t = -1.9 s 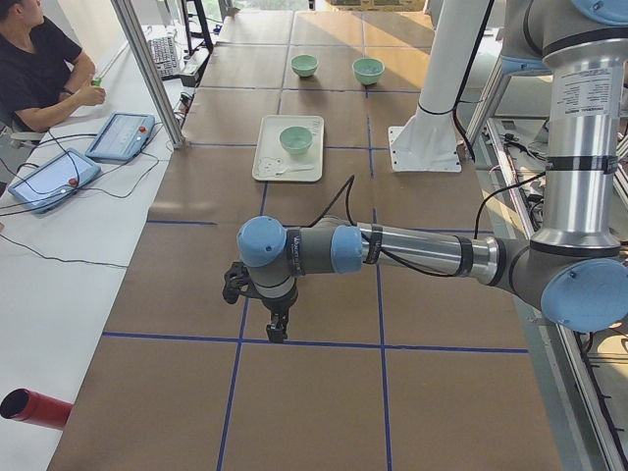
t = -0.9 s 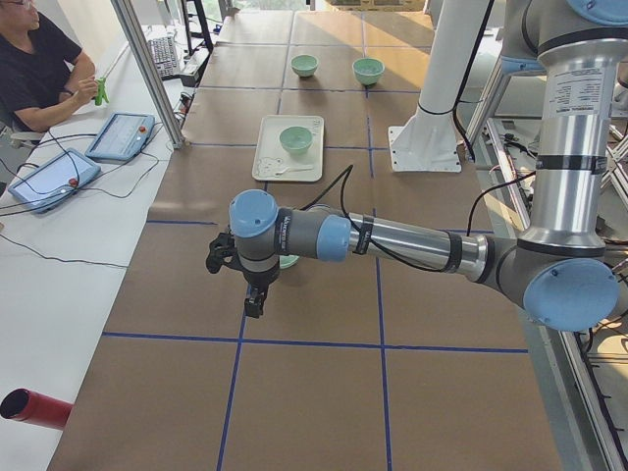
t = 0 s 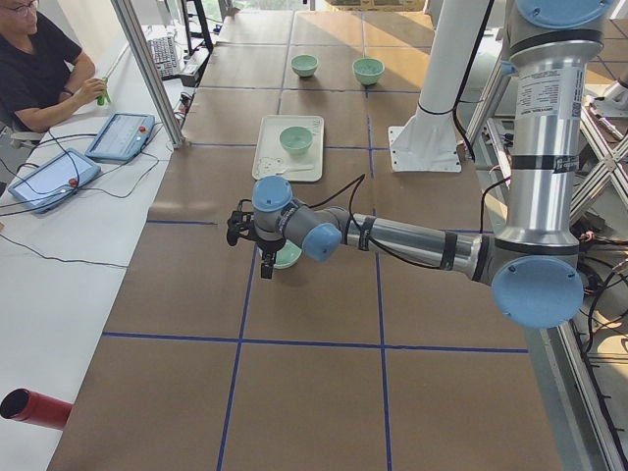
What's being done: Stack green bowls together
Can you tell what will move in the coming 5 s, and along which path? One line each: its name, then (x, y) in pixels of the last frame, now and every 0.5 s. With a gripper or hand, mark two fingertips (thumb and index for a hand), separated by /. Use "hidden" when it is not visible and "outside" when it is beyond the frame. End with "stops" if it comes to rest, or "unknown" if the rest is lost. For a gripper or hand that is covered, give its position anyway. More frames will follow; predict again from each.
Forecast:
green bowl: (280, 253) (280, 253) (280, 253) (280, 253) (280, 247) (272, 221) (259, 182) (263, 160) (267, 138) (271, 130) (275, 129)
hand on the right: (69, 94)/(62, 100) outside outside outside outside outside (64, 92)/(58, 98) (105, 71)/(107, 74) (146, 50)/(157, 49) (103, 59)/(114, 62) (64, 87)/(63, 93)
robot's left gripper: (268, 275)/(273, 246) (275, 275)/(277, 250) (278, 279)/(279, 256) (278, 278)/(279, 262) (278, 266)/(279, 264) (275, 243)/(275, 242) (260, 190)/(260, 189) (262, 157)/(262, 156) (274, 144)/(273, 143) (280, 141)/(280, 140) (284, 140)/(283, 139)
robot's right gripper: (306, 6)/outside (305, 6)/outside (305, 5)/outside (305, 5)/outside (304, 5)/outside (301, 14)/(302, 8) (300, 29)/(302, 23) (300, 47)/(302, 41) (303, 56)/(305, 49) (306, 60)/(307, 55) (307, 61)/(307, 60)

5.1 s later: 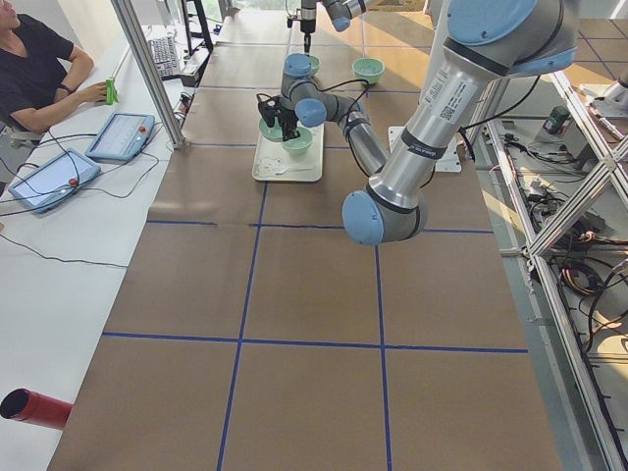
green bowl: (277, 129) (286, 130) (293, 131) (295, 134) stops
green bowl: (306, 65) (303, 60) (296, 56) (287, 58) (279, 60) hidden hidden hidden hidden hidden hidden
robot's left gripper: (285, 141)/(285, 140) (294, 142)/(294, 141) (298, 142)/(298, 141) (301, 144)/(297, 136) (291, 145)/(287, 127) (270, 150)/(270, 131) (251, 169)/(255, 150) (237, 185)/(245, 166) (236, 188)/(244, 169) stops
robot's right gripper: (307, 61)/(307, 60) (304, 55)/(304, 55) (299, 50)/(299, 50) (292, 48)/(292, 48) (283, 56)/(284, 56) (283, 75)/(283, 75) (296, 103)/(296, 102) (298, 115)/(298, 114) (297, 116)/(297, 116) (294, 117)/(295, 111) (285, 93)/(288, 84)

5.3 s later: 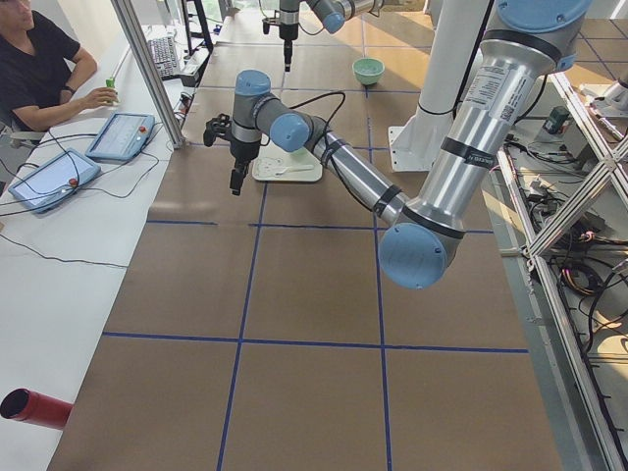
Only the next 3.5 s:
robot's left gripper: (236, 195)/(244, 175) (227, 226)/(240, 203) (229, 275)/(244, 248) (254, 330)/(266, 297) (266, 345)/(276, 311) stops
robot's right gripper: (288, 71)/(288, 61) (295, 40)/(292, 31) (304, 22)/(300, 14) (307, 14)/(304, 7) (307, 8)/(305, 2) stops

